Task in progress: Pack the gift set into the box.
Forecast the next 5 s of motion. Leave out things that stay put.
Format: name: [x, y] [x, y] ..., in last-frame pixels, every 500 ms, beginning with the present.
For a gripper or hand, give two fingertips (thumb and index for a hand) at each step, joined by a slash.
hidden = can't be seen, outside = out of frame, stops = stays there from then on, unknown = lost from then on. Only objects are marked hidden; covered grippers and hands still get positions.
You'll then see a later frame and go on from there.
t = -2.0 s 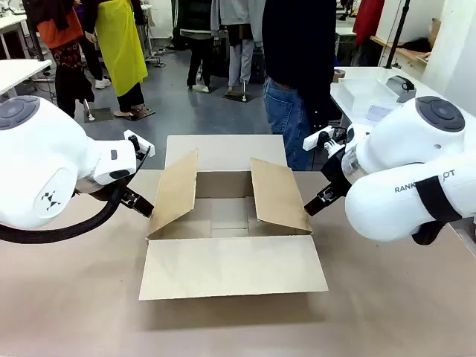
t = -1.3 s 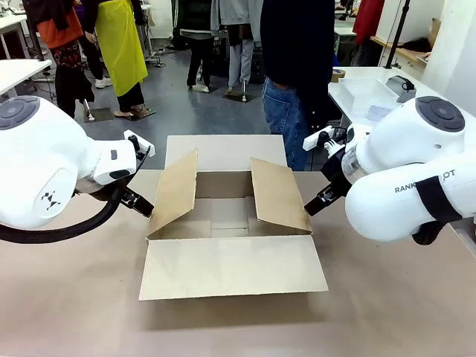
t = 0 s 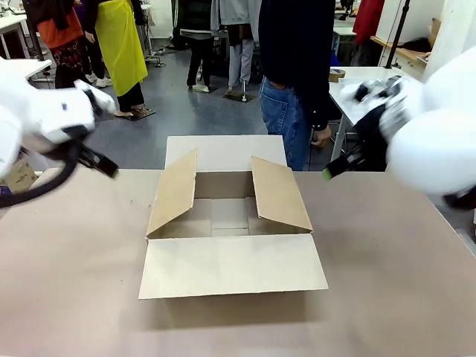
hand on the left: [321, 143]/[312, 144] [347, 111]/[341, 116] [387, 95]/[392, 98] [395, 115]/[408, 112] [388, 102]/[399, 103] outside outside outside outside outside [370, 86]/[378, 87]
robot's left gripper: [117, 179]/[88, 164] [59, 153]/[45, 153] outside outside [45, 146]/[41, 169] [120, 154]/[98, 170] [150, 162]/[117, 174] [185, 173]/[145, 178] [209, 171]/[167, 171] [214, 170]/[173, 169] [204, 184]/[165, 185]
robot's right gripper: [353, 164]/[325, 176] [438, 142]/[415, 125] [464, 181]/[465, 147] [464, 181]/[465, 147] [379, 172]/[361, 151] [304, 194]/[276, 193] [303, 190]/[274, 187] [312, 188]/[283, 183] stops

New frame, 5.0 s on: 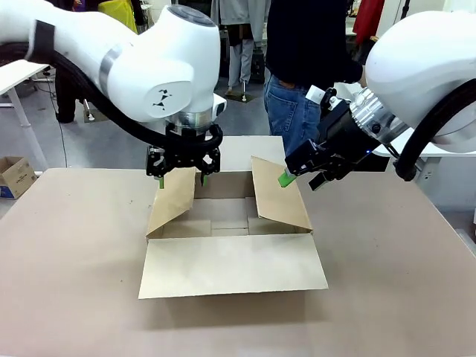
brown cardboard box: [231, 217] [231, 217] [231, 217] [231, 217] [227, 217] [223, 217] stops
hand on the left: [370, 86]/[378, 87] [364, 95]/[373, 97] [373, 80]/[382, 83] outside outside outside [373, 88]/[382, 89] [383, 81]/[391, 80] [392, 75]/[400, 72] [401, 83]/[410, 82] outside
robot's left gripper: [204, 184]/[165, 185] [205, 184]/[168, 182] [194, 176]/[156, 172] [172, 164]/[132, 157] [145, 167]/[104, 164] [124, 191]/[86, 195] [125, 196]/[89, 202] stops
robot's right gripper: [311, 188]/[282, 183] [311, 188]/[282, 183] [311, 188]/[282, 183] [311, 188]/[282, 183] [311, 188]/[282, 183] [311, 188]/[282, 183] [309, 188]/[280, 183] [266, 178]/[232, 184] [266, 178]/[232, 184] [250, 178]/[216, 188] [304, 172]/[267, 178]

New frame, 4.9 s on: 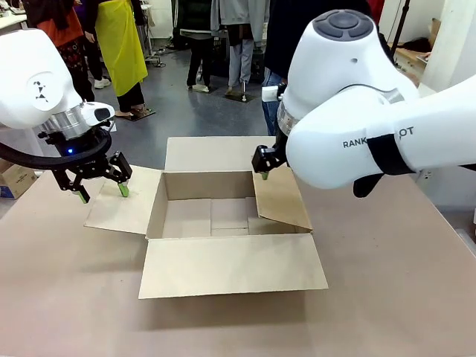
white plastic basket: hidden hidden [367, 94] hidden hidden hidden hidden hidden [304, 87] [289, 93] [272, 98]
grey CAMPUS pencil case: hidden hidden hidden hidden hidden hidden hidden hidden [310, 80] [297, 87] [281, 93]
small white box: hidden hidden hidden hidden hidden hidden hidden hidden [279, 83] [261, 86] [241, 88]
hand on the left: outside [384, 76]/[390, 79] [363, 86]/[360, 94] outside outside outside [339, 55]/[335, 70] [301, 62]/[300, 79] [273, 66]/[270, 84] [258, 67]/[247, 84] [239, 69]/[222, 84]
hand on the right: outside outside outside outside outside outside outside outside [324, 64]/[332, 74] [322, 71]/[329, 82] [317, 77]/[323, 92]
robot's right gripper: [300, 169]/[264, 175] [288, 171]/[252, 179] [281, 174]/[247, 186] [295, 166]/[261, 177] [330, 144]/[292, 152] [360, 174]/[322, 175] [359, 182]/[322, 181] stops

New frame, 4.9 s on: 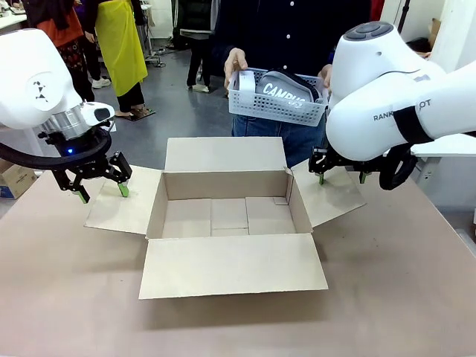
white plastic basket: [277, 97] [248, 102] [222, 171] [225, 199] [226, 210] stops
grey CAMPUS pencil case: [286, 92] [260, 96] [236, 164] [239, 197] [240, 210] stops
small white box: [247, 88] [215, 91] [183, 163] [186, 198] [187, 213] [187, 213] [187, 213] [187, 213] [187, 213] [187, 213] hidden
white marker with black cap: hidden hidden [205, 177] [208, 210] [209, 223] stops
black and red pen: hidden hidden [196, 170] [200, 205] [201, 219] [201, 219] [201, 219] [201, 219] [201, 219] [201, 219] hidden
hand on the left: [245, 68]/[228, 84] [214, 72]/[196, 83] [173, 147]/[157, 155] [184, 175]/[160, 196] [210, 142]/[202, 159] outside outside outside [159, 155]/[161, 164] [128, 156]/[145, 170] [157, 177]/[164, 204]
hand on the right: [321, 76]/[326, 89] [303, 84]/[309, 103] [281, 141]/[289, 161] [273, 163]/[291, 189] [269, 138]/[274, 151] [280, 144]/[279, 148] [288, 163]/[293, 168] [289, 164]/[296, 167] [296, 159]/[300, 164] [314, 146]/[303, 158] [280, 174]/[289, 182]
robot's left gripper: [124, 195]/[88, 201] [124, 195]/[88, 201] [124, 195]/[88, 201] [124, 195]/[88, 201] [124, 195]/[88, 201] [120, 193]/[86, 201] outside outside/[5, 207] outside/[1, 209] stops
robot's right gripper: [360, 180]/[322, 180] [360, 180]/[322, 180] [360, 180]/[322, 180] [360, 180]/[322, 180] [360, 180]/[322, 180] [360, 180]/[322, 177] [437, 186]/[418, 158] [439, 192]/[426, 161] [443, 189]/[430, 157] stops

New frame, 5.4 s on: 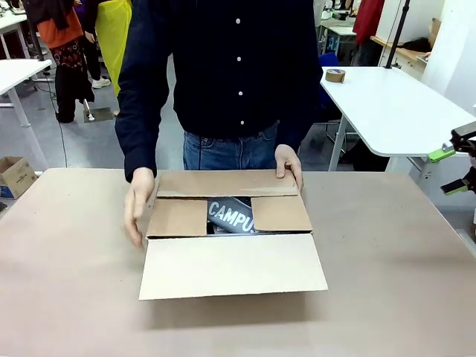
brown cardboard box: [232, 234] [231, 224] [227, 219] [229, 222] stops
hand on the left: [138, 216]/[140, 245] [161, 221]/[151, 255] [168, 205]/[150, 227] [185, 179]/[167, 188] [200, 167]/[181, 176] [202, 167]/[181, 182] stops
hand on the right: [280, 176]/[300, 189] [280, 176]/[300, 187] [259, 174]/[279, 182] [261, 188]/[278, 200] [270, 187]/[284, 204] [266, 170]/[280, 186] stops
robot's left gripper: outside/[1, 210] outside/[1, 210] outside/[1, 210] outside/[1, 210] outside/[3, 210] [95, 189]/[111, 194] [96, 189]/[113, 193] [138, 166]/[157, 151] [157, 172]/[171, 148] [205, 193]/[209, 164] [209, 209]/[209, 184]
robot's right gripper: [443, 190]/[429, 159] [443, 190]/[429, 159] [443, 190]/[429, 159] [443, 190]/[429, 159] [440, 189]/[427, 159] [320, 189]/[307, 183] [304, 193]/[297, 194] [252, 160]/[259, 177] [246, 156]/[255, 178] [244, 181]/[251, 206] [247, 186]/[252, 210]

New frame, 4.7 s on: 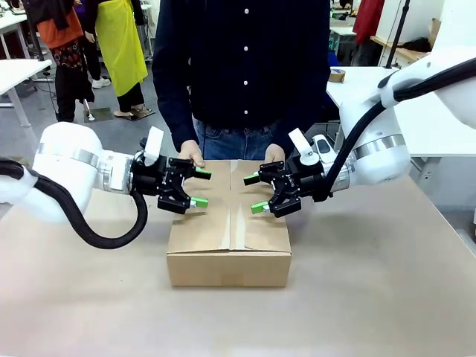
roll of brown tape: [335, 75] [335, 75] [335, 75] [335, 75] [335, 75] [335, 75] [324, 75] [278, 81] [250, 105] [248, 109] [246, 116]
hand on the left: [202, 166]/[181, 182] [202, 167]/[181, 182] [202, 167]/[181, 182] [225, 155]/[218, 161] outside [268, 143]/[263, 148] [285, 102]/[280, 111] [275, 72]/[274, 81] [231, 101]/[229, 108] [225, 74]/[220, 85] [227, 131]/[221, 143]
hand on the right: [266, 170]/[280, 185] [266, 170]/[280, 185] [266, 170]/[280, 185] [267, 146]/[261, 155] [301, 119]/[307, 123] [325, 72]/[334, 69] [322, 71]/[329, 73] [281, 81]/[278, 89] [243, 90]/[250, 100] [238, 95]/[252, 104] [239, 103]/[254, 111]

